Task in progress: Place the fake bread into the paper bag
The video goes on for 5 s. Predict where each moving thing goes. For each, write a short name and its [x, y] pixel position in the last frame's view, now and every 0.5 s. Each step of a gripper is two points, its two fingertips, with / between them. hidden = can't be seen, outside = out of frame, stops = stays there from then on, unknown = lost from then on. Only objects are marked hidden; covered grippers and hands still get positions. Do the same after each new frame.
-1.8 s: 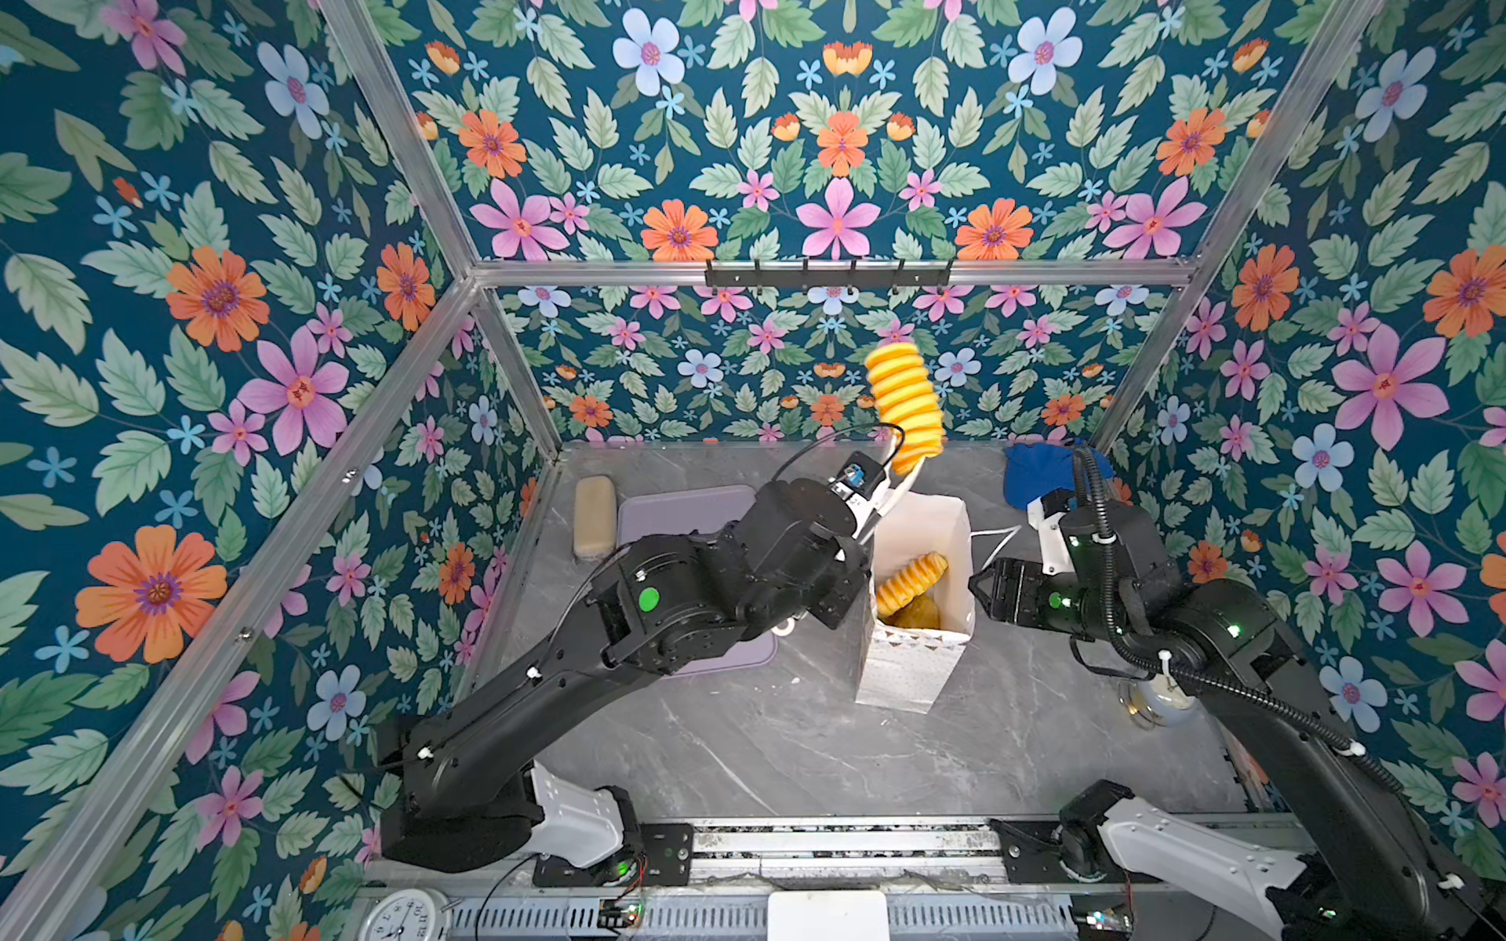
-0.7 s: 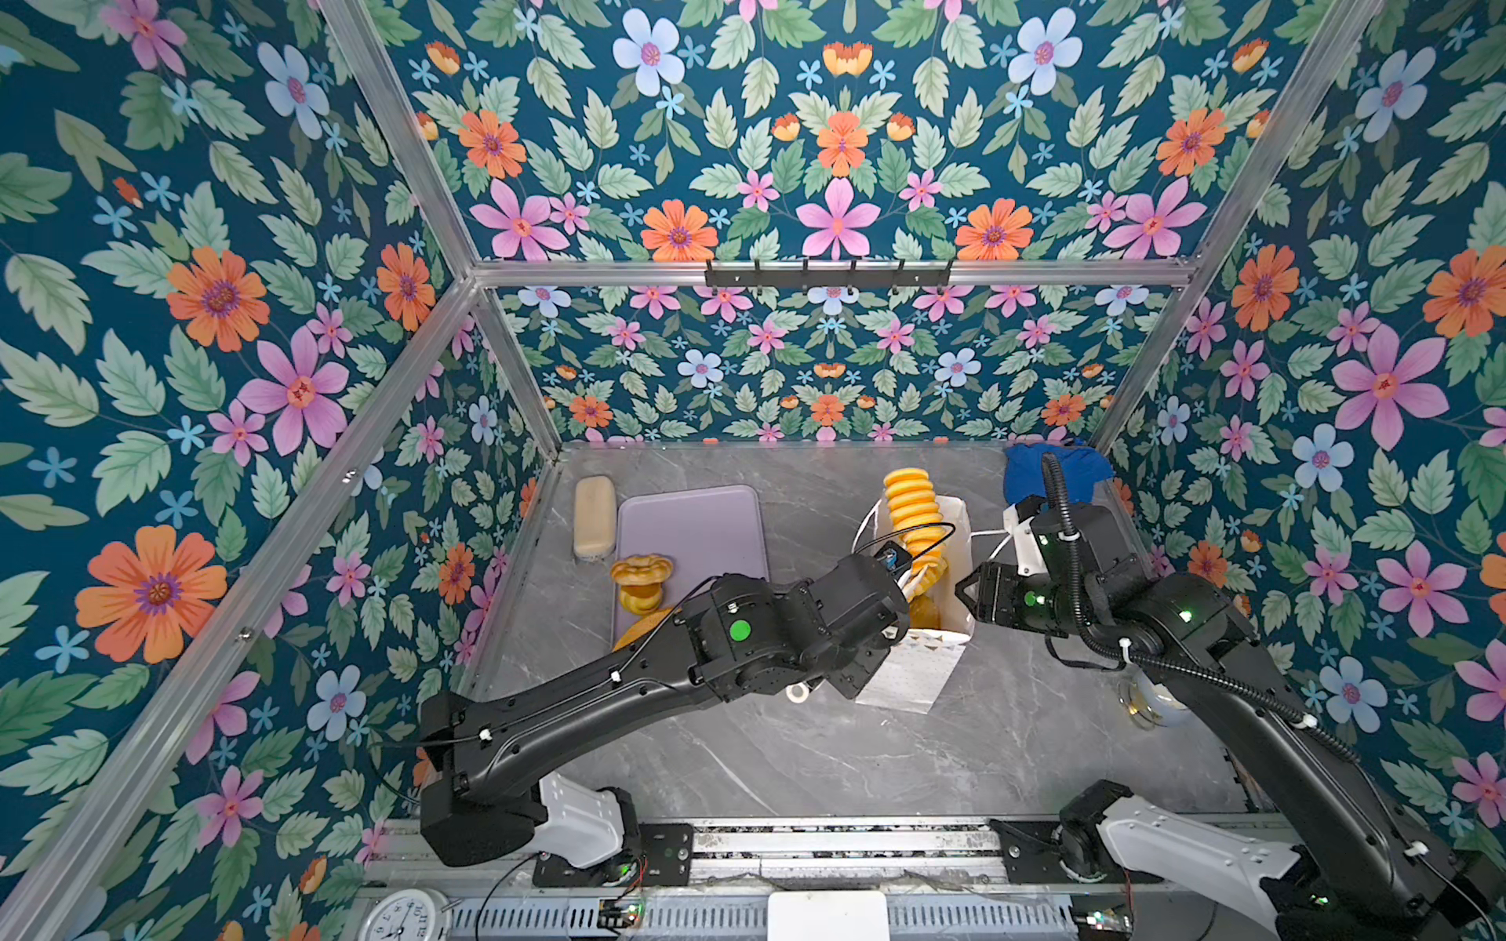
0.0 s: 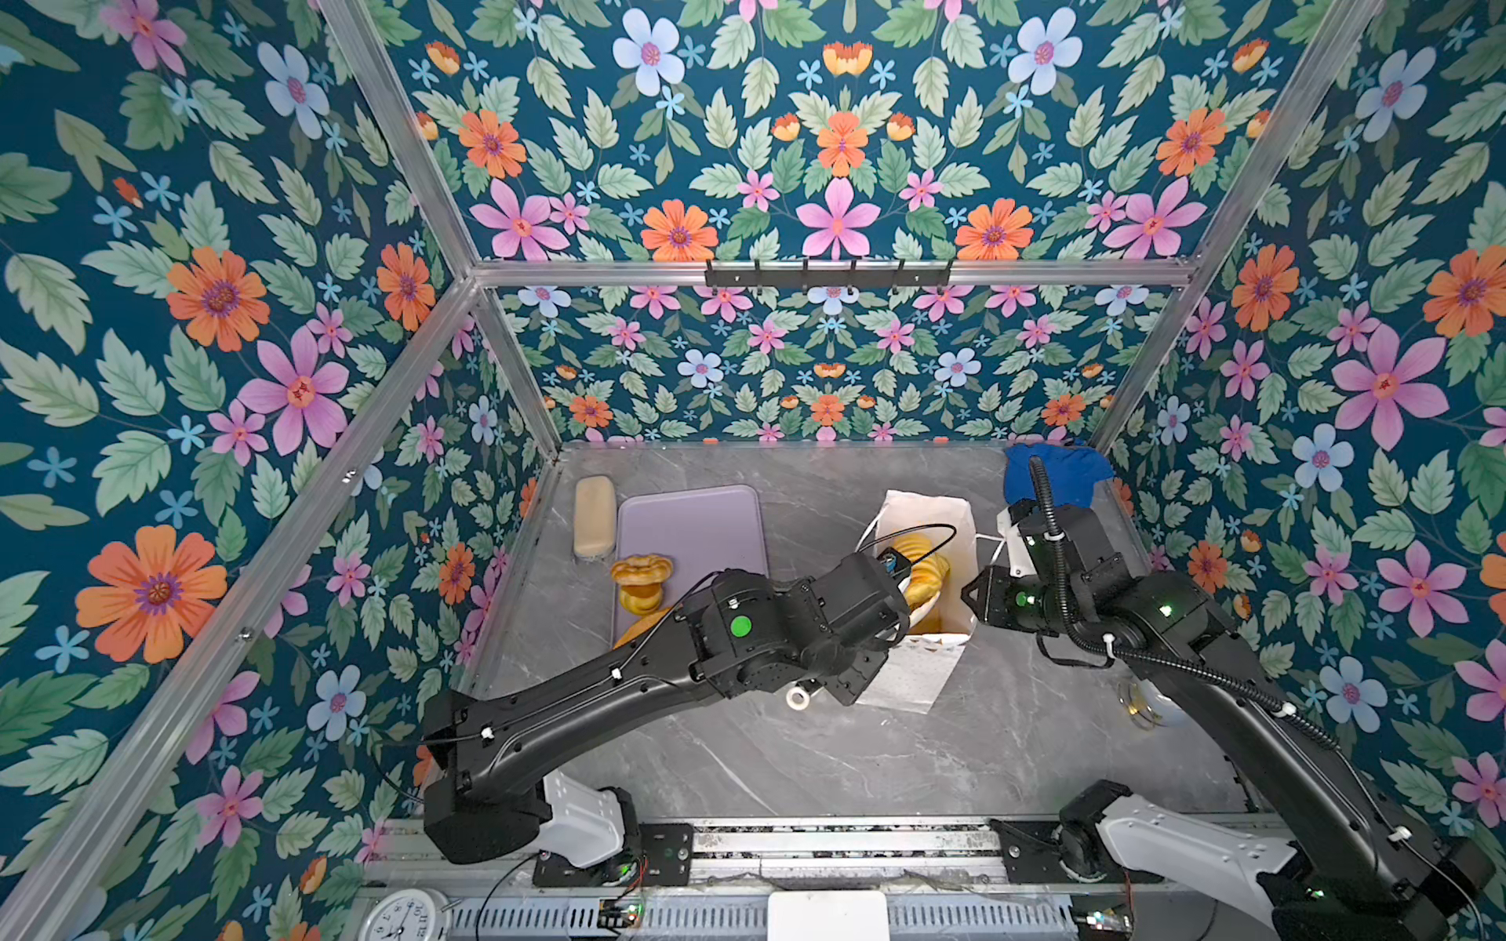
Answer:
striped spiral bread: [920, 567] [889, 598] stops
ring-shaped bread: [640, 569] [640, 569] hidden hidden [640, 569] [640, 569] [640, 569] [640, 569] [640, 569] [649, 566] [671, 556]
white tongs: [871, 630] [875, 621] [762, 489] [643, 539] [628, 587] [612, 598] [614, 601] [618, 604] [617, 606] [623, 597] [639, 572]
robot's left gripper: [847, 635]/[874, 659] [856, 616]/[882, 639] [759, 500]/[788, 509] [646, 541]/[670, 539] [619, 606]/[638, 598] [612, 606]/[626, 592] [619, 613]/[629, 594] [625, 616]/[634, 596] [623, 611]/[630, 597] [624, 607]/[629, 597] [634, 594]/[640, 585]

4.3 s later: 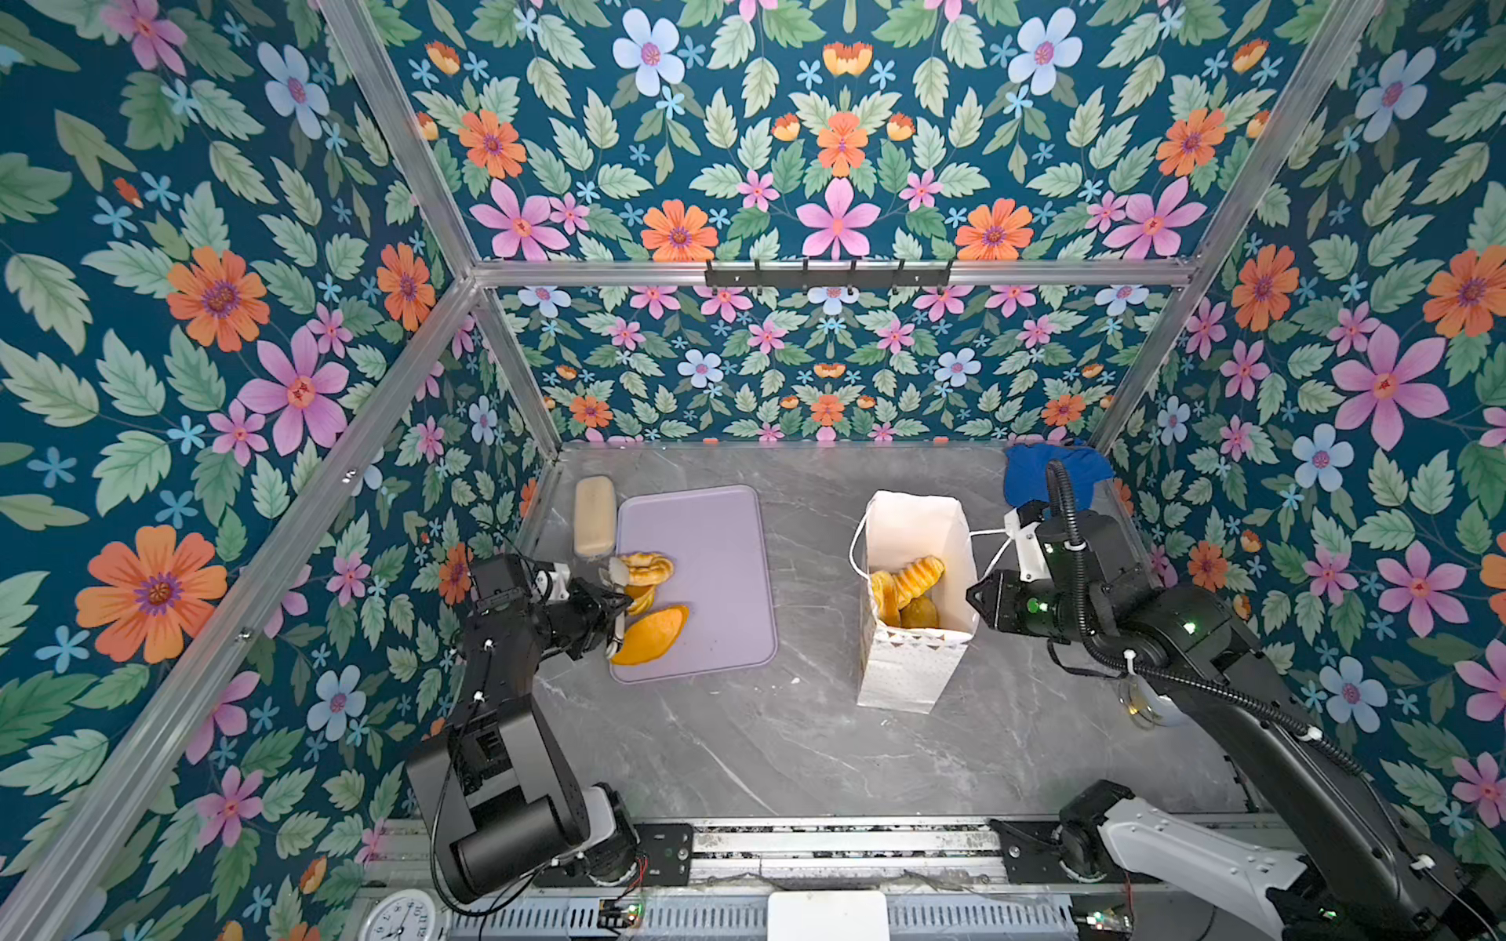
ring-shaped bread: [640, 569] [662, 560] [684, 551] [704, 544] [720, 545] [732, 546] [732, 546] [732, 546] [730, 544] [718, 526] [710, 482]
white tongs: [617, 607] [633, 582] [648, 557] [662, 541] [667, 562] [674, 576] [687, 572] [699, 572] [705, 574] [695, 561] [682, 537]
robot's left gripper: [624, 609]/[629, 599] [624, 596]/[629, 587] [670, 580]/[678, 573] [669, 531]/[679, 527] [670, 569]/[681, 565] [691, 591]/[709, 581] [697, 585]/[716, 575] [704, 583]/[723, 575] [707, 587]/[719, 582] [701, 577]/[711, 574] [684, 543]/[695, 540]

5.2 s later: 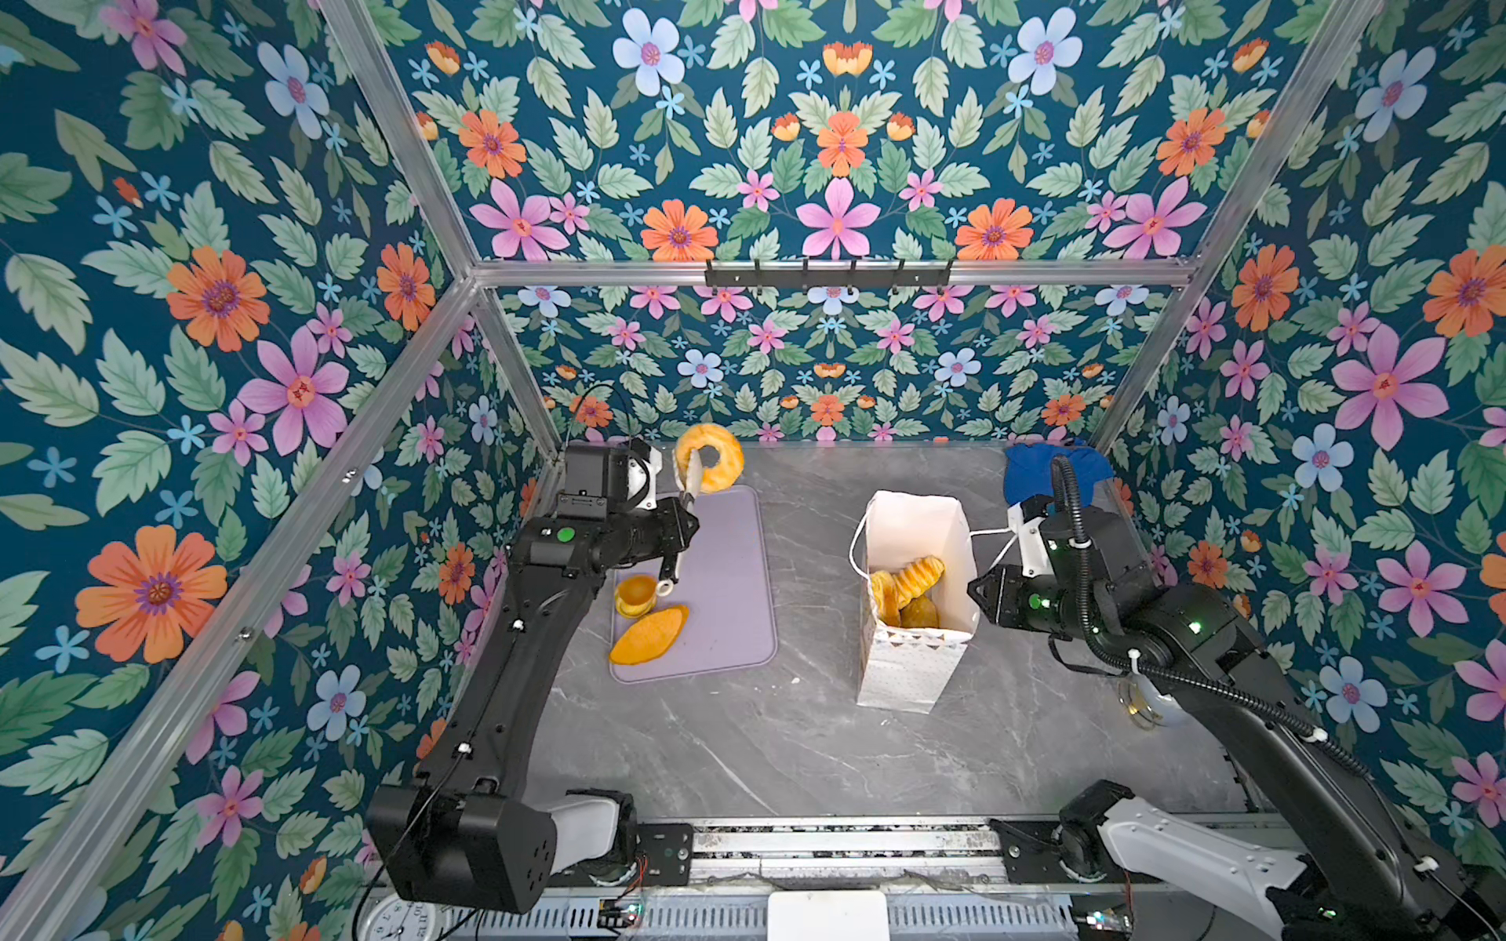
ring-shaped bread: [708, 459] [759, 400] [817, 424] [877, 470] [925, 512] [927, 538] [920, 543] [918, 575] [918, 605] stops
white tongs: [678, 525] [709, 487] [756, 508] [807, 543] [849, 576] [853, 592] [851, 590] [852, 573] [837, 540] [754, 481] [629, 533]
robot's left gripper: [686, 526]/[697, 523] [719, 487]/[728, 487] [780, 491]/[787, 494] [845, 551]/[855, 556] [847, 579]/[858, 586] [852, 596]/[864, 603] [843, 592]/[865, 605] [845, 587]/[867, 601] [852, 544]/[871, 556] [748, 466]/[771, 472] [618, 549]/[635, 543]

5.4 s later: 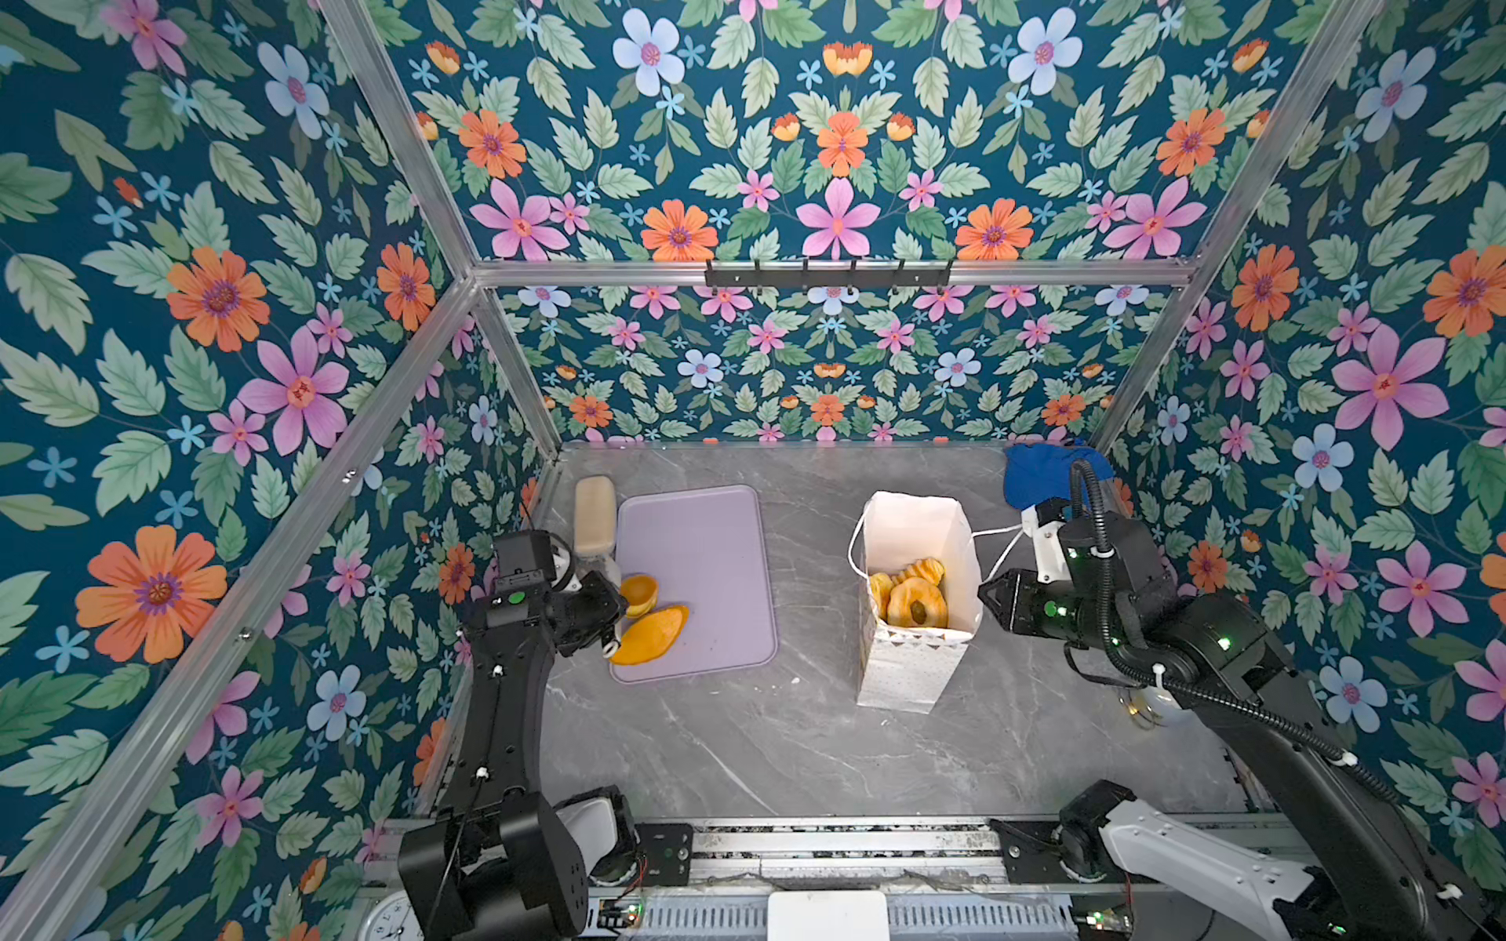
small round tart: [635, 595] [635, 595] [635, 593] [639, 590] [640, 577] [635, 558] [656, 493] [681, 429] [772, 374] [876, 419] [913, 487]
white tongs: [609, 602] [621, 612] [626, 623] [631, 625] [628, 618] [624, 602] [641, 552] [661, 503] [732, 464] [819, 498] [848, 555]
robot's left gripper: [613, 615]/[627, 602] [621, 625]/[635, 607] [627, 641]/[642, 622] [635, 638]/[646, 621] [640, 628]/[646, 619] [633, 605]/[639, 596] [629, 562]/[634, 554] [673, 502]/[676, 496] [747, 464]/[749, 459] [834, 508]/[840, 505] [859, 563]/[869, 563]

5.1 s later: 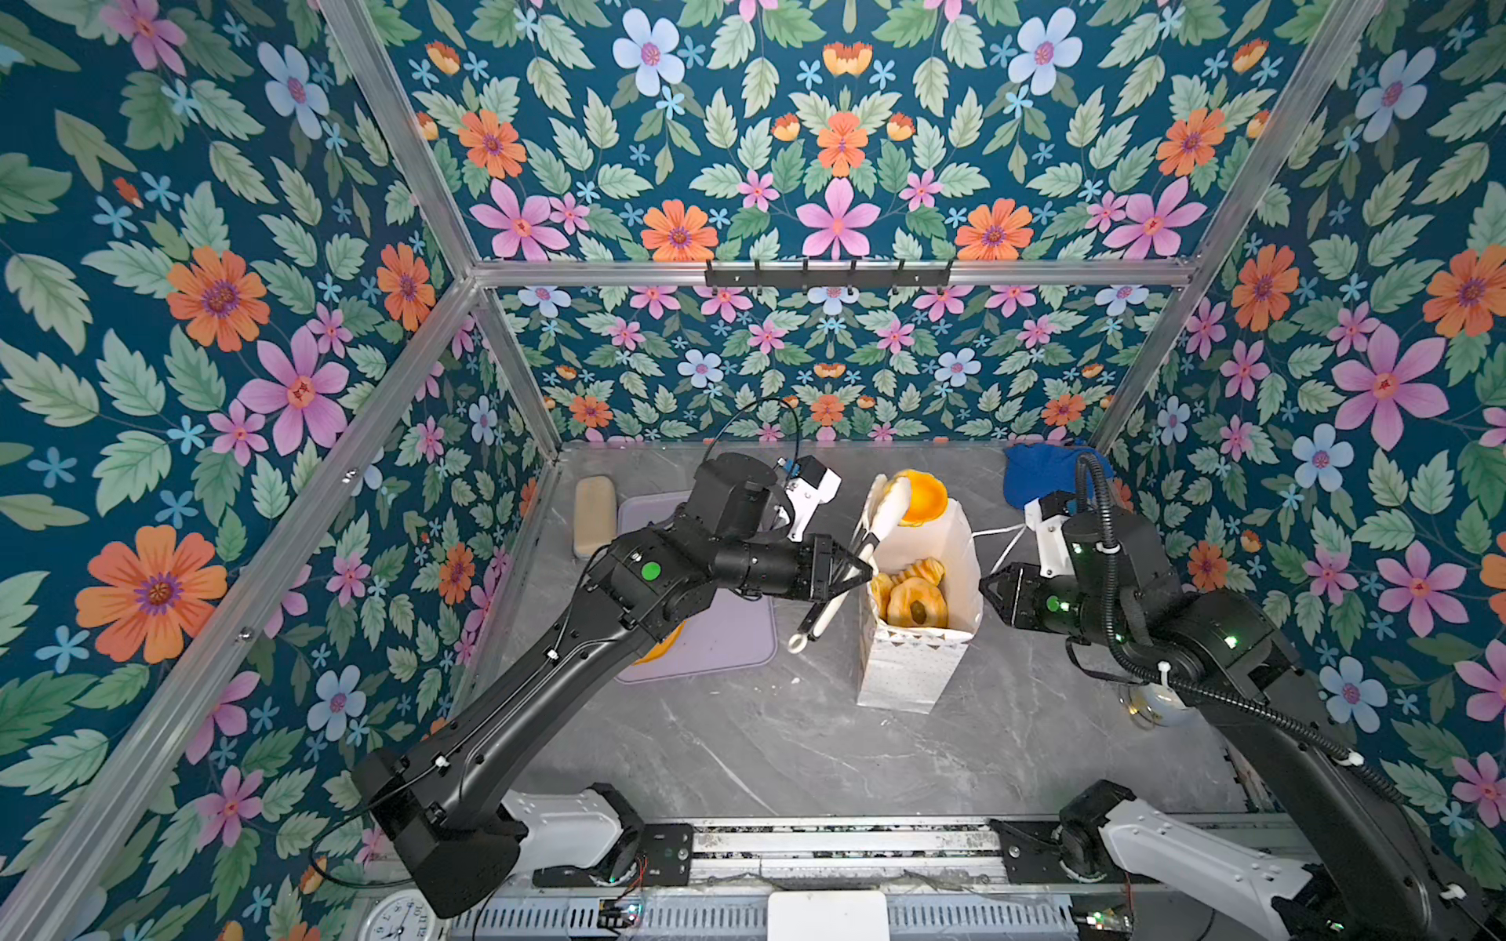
small round tart: [918, 496] [918, 532] [918, 576] stops
white tongs: [852, 562] [852, 589] [852, 590] [854, 565] [781, 494] [734, 522] [699, 578] [682, 619] [672, 629] [614, 632] [609, 655]
robot's left gripper: [861, 572]/[870, 572] [859, 599]/[869, 601] [854, 598]/[873, 602] [866, 587]/[878, 591] [809, 486]/[824, 490] [675, 559]/[689, 555] [659, 630]/[671, 623] [689, 634]/[703, 631] [688, 648]/[702, 646] [610, 649]/[623, 642] [618, 678]/[630, 669]

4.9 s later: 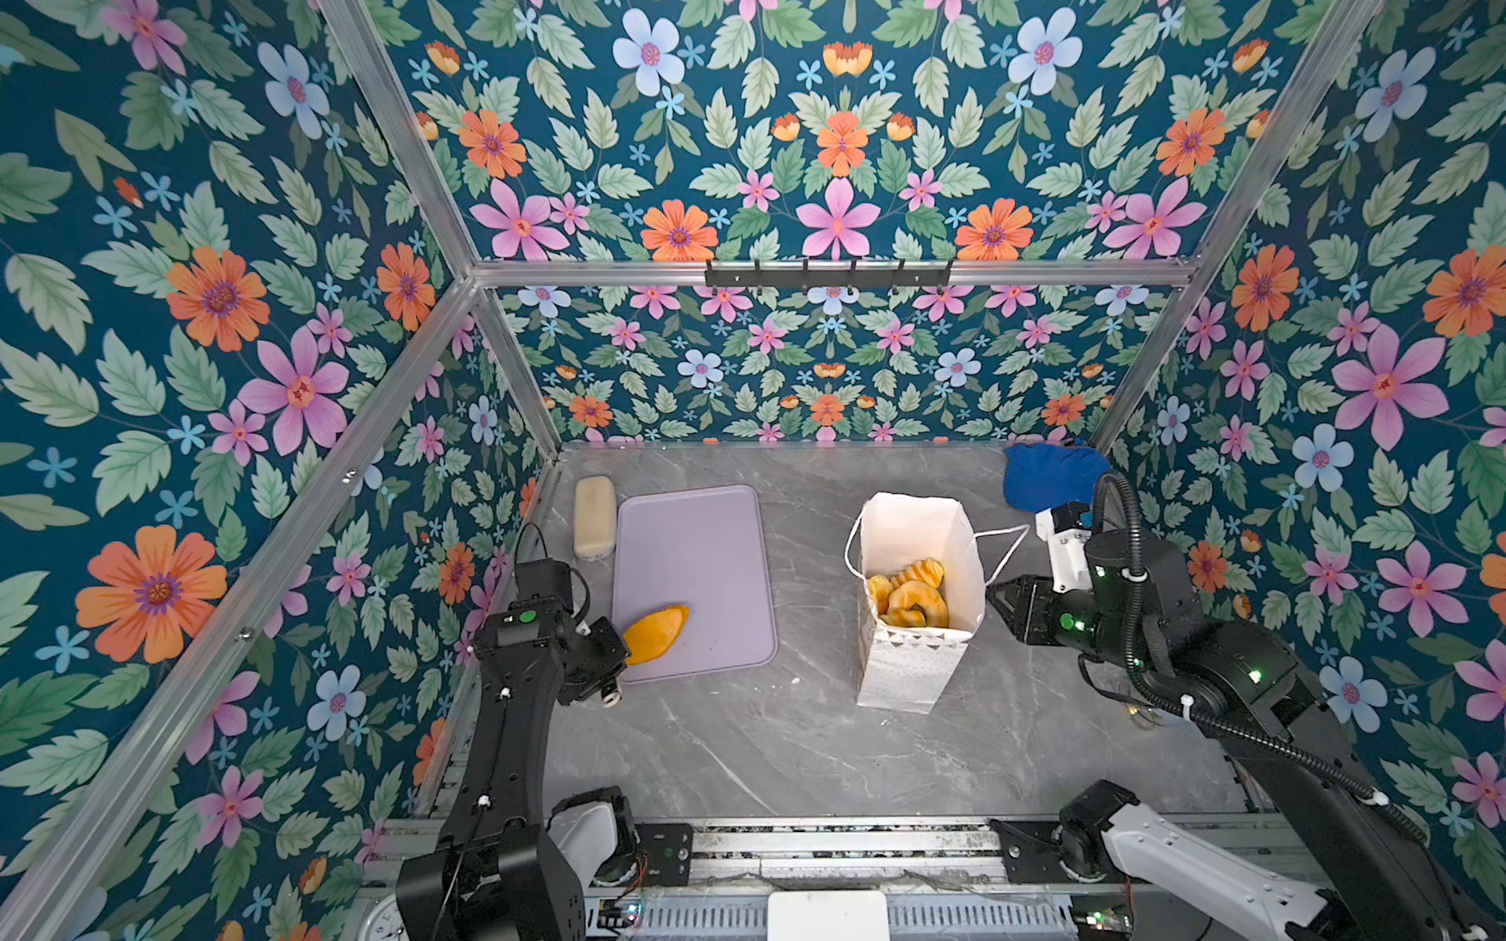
oval orange bread: [650, 635] [673, 626] [692, 602] [685, 602] [685, 602] [685, 602] [687, 602] [685, 591] [677, 545] [707, 478] [793, 414]
white tongs: [607, 654] [619, 659] [650, 652] [648, 637] [671, 624] [672, 632] [675, 649] [674, 640] [666, 606] [687, 553] [753, 518]
robot's left gripper: [613, 674]/[624, 665] [635, 674]/[646, 665] [671, 667]/[682, 660] [649, 646]/[661, 639] [679, 635]/[697, 618] [660, 648]/[681, 629] [681, 666]/[698, 647] [688, 654]/[695, 644] [677, 620]/[685, 611] [699, 556]/[710, 551] [770, 521]/[783, 522]

